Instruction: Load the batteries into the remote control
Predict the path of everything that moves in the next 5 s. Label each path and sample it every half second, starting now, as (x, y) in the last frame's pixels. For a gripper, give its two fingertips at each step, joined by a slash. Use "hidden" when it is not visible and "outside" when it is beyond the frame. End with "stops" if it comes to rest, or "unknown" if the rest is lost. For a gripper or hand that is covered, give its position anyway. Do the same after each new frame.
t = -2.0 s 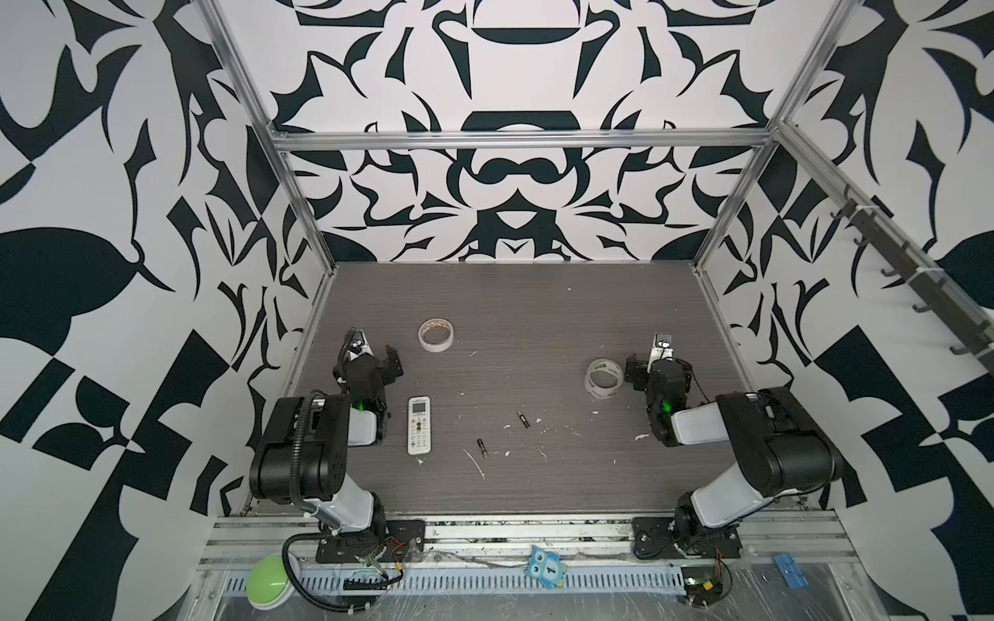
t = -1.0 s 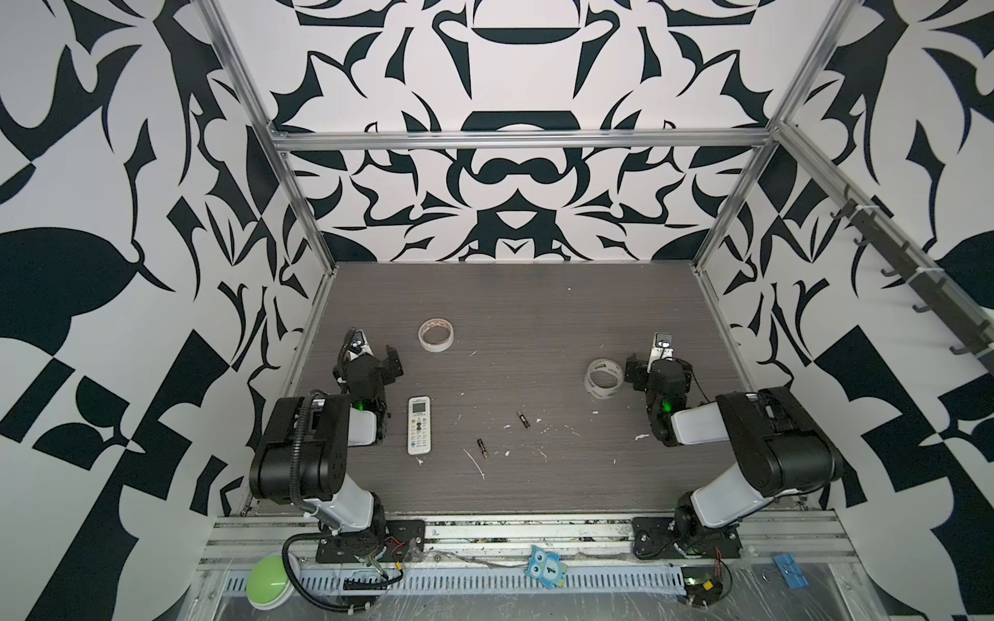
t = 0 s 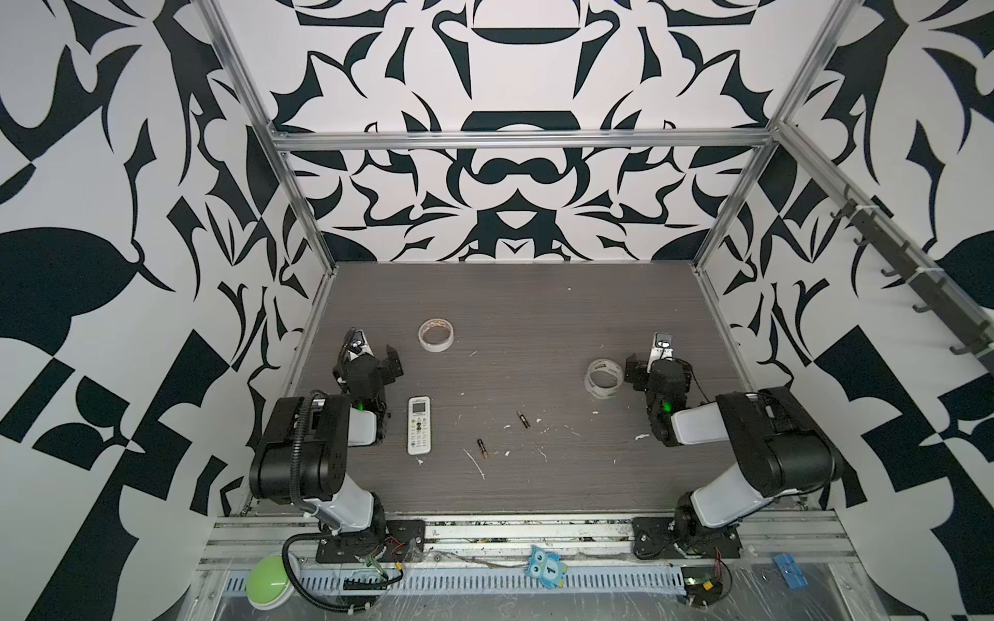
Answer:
robot's left gripper: (346, 358)/(385, 346) (341, 351)/(381, 339) (363, 345)/(402, 329) (394, 387)/(431, 368) (396, 415)/(435, 397) (397, 422)/(437, 404) (397, 423)/(436, 405) (398, 424)/(437, 406) (397, 427)/(436, 412) (404, 414)/(440, 403) (404, 410)/(435, 401)
robot's right gripper: (635, 356)/(676, 361) (634, 341)/(676, 343) (616, 332)/(655, 335) (567, 364)/(599, 356) (561, 389)/(591, 374) (555, 400)/(585, 382) (553, 406)/(581, 387) (541, 418)/(565, 394) (533, 426)/(554, 398) stops

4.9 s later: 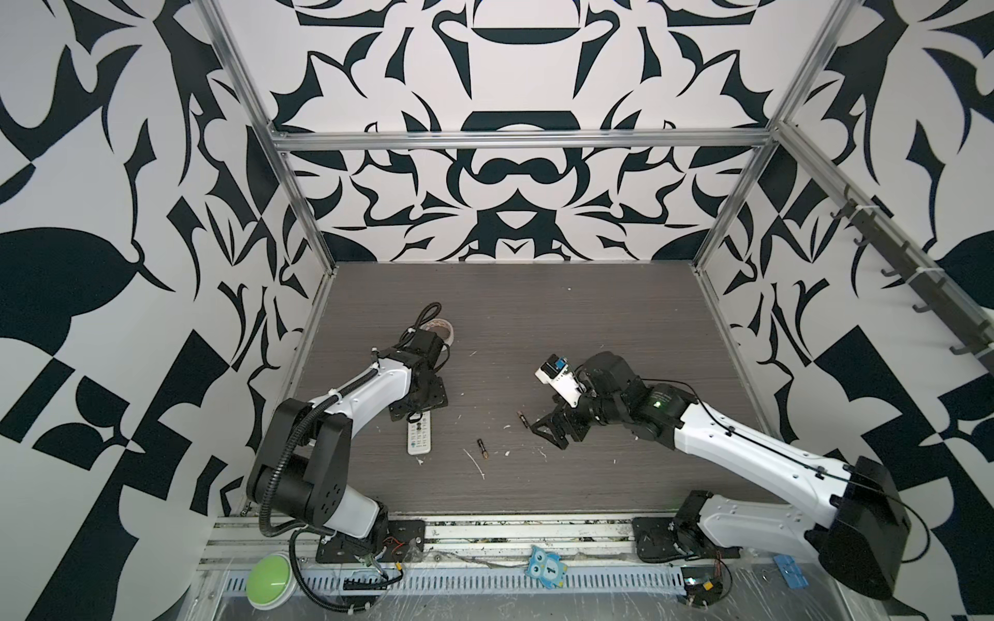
white remote control: (419, 425) (419, 425) (423, 425) (424, 424) (430, 406) (446, 387) (463, 377) (476, 374) (488, 370) (496, 367) (497, 364)
robot's left gripper: (404, 410)/(436, 401) (407, 410)/(433, 403) (410, 410)/(432, 403) (411, 409)/(431, 403) (414, 386)/(434, 379) (432, 366)/(451, 359) (458, 350)/(471, 349) (477, 343)/(487, 345) (489, 340)/(497, 345) (492, 335)/(498, 341) (493, 331)/(498, 337)
robot's right gripper: (532, 429)/(553, 401) (531, 429)/(552, 401) (531, 429)/(552, 401) (531, 429)/(552, 400) (528, 427)/(548, 400) (520, 420)/(535, 394) (513, 409)/(521, 385) (507, 403)/(513, 382) (505, 396)/(508, 379) (503, 395)/(503, 379) (500, 395)/(499, 380)

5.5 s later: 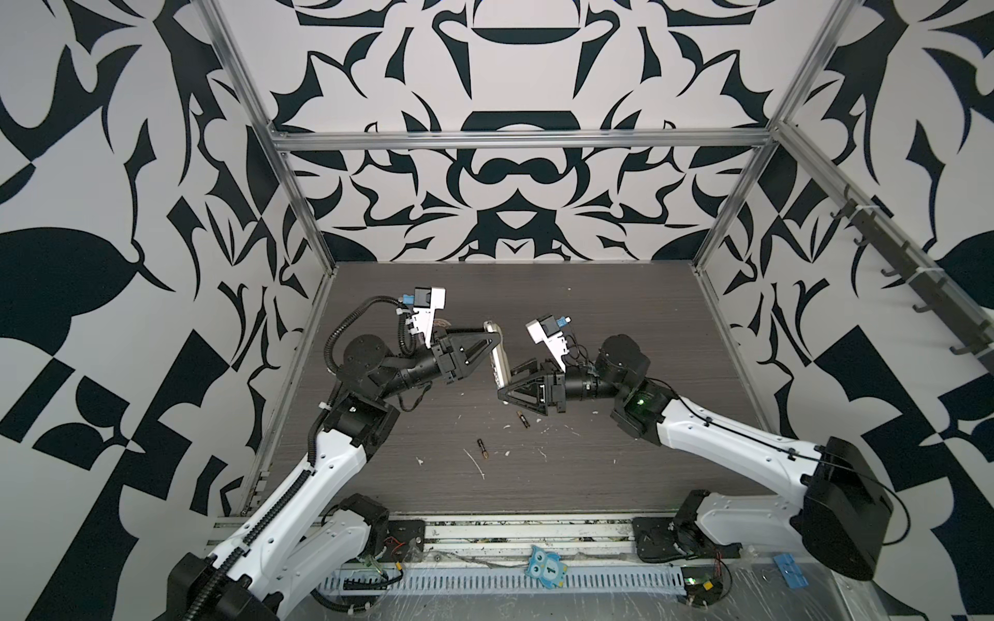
white remote control: (499, 362) (502, 364) (505, 367) (508, 369) (527, 382) (537, 380) (542, 376) stops
robot's left gripper: (493, 331)/(499, 337) (494, 331)/(499, 336) (494, 332)/(500, 337) (481, 330)/(498, 333) (472, 336)/(496, 333) (497, 351)/(526, 349) (505, 348)/(532, 347) (511, 343)/(534, 340) (518, 348)/(543, 344) (523, 350)/(547, 346) (526, 349)/(547, 346)
robot's right gripper: (499, 394)/(497, 383) (498, 393)/(496, 384) (499, 395)/(497, 386) (507, 401)/(509, 391) (526, 412)/(536, 399) (537, 409)/(549, 396) (539, 402)/(553, 390) (538, 399)/(552, 388) stops

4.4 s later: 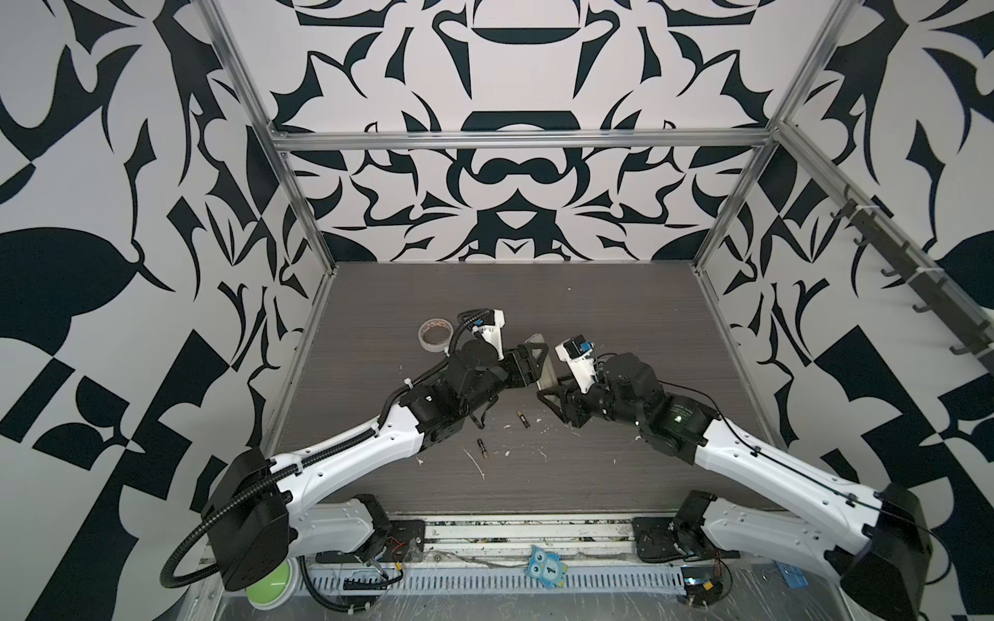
white remote control: (542, 368) (542, 368) (542, 367) (542, 367) (542, 369) (542, 369) (540, 368) (529, 373) (519, 378) (508, 383) (506, 398)
robot's left gripper: (522, 350)/(546, 346) (526, 350)/(547, 346) (528, 349)/(547, 345) (531, 347)/(545, 345) (536, 347)/(544, 345) (537, 348)/(544, 346) (536, 348)/(544, 347) (521, 351)/(529, 349) (511, 354)/(519, 353) (503, 361)/(510, 359) (504, 373)/(511, 372)
robot's right gripper: (538, 394)/(553, 383) (538, 394)/(552, 383) (537, 393)/(551, 382) (536, 393)/(551, 382) (537, 394)/(552, 383) (537, 394)/(552, 383) (533, 398)/(552, 383) (531, 406)/(553, 383) (537, 407)/(557, 379) (535, 419)/(551, 387) (524, 445)/(531, 412)

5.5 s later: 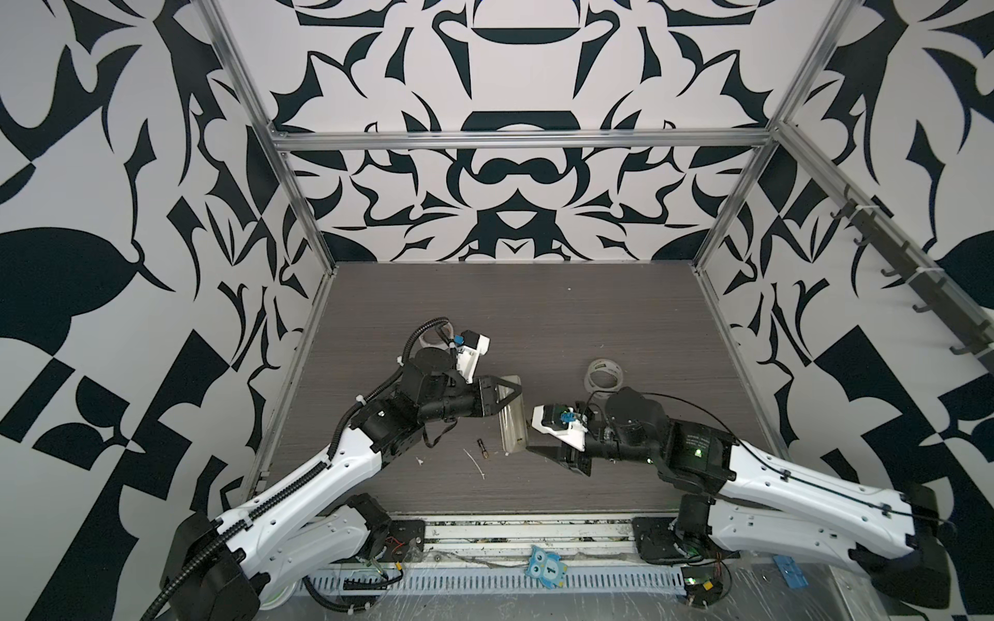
robot's left gripper: (514, 389)/(519, 389) (518, 396)/(524, 396) (520, 400)/(526, 399) (522, 402)/(527, 401) stops

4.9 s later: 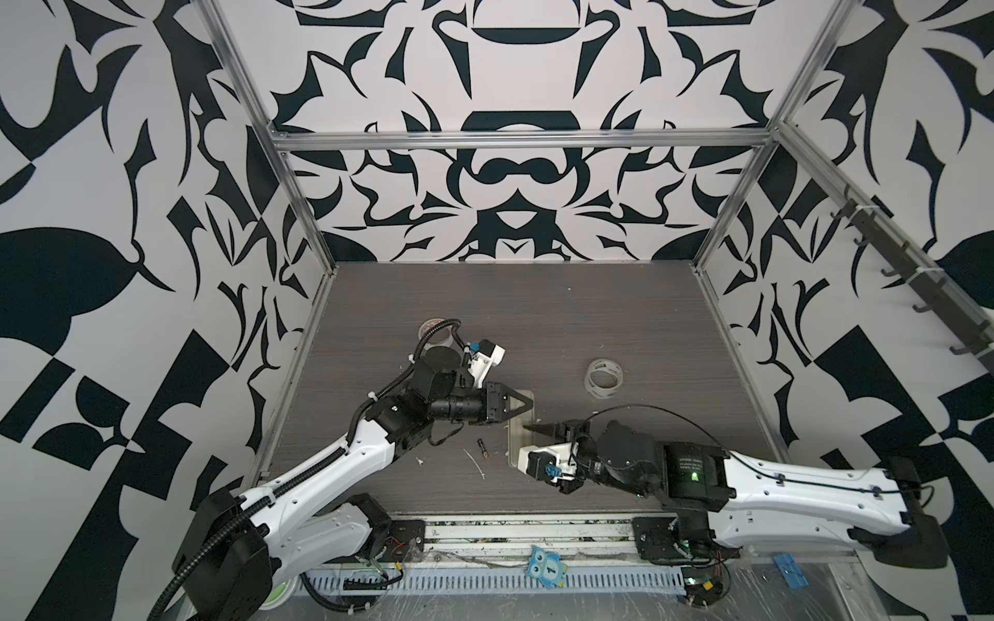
robot's right gripper: (521, 455)/(524, 427) (523, 456)/(526, 429) (525, 451)/(529, 425) (526, 447)/(530, 422) (526, 441)/(532, 417) (528, 435)/(534, 412) (526, 428)/(534, 406) (526, 447)/(531, 422) (528, 444)/(534, 419) stops

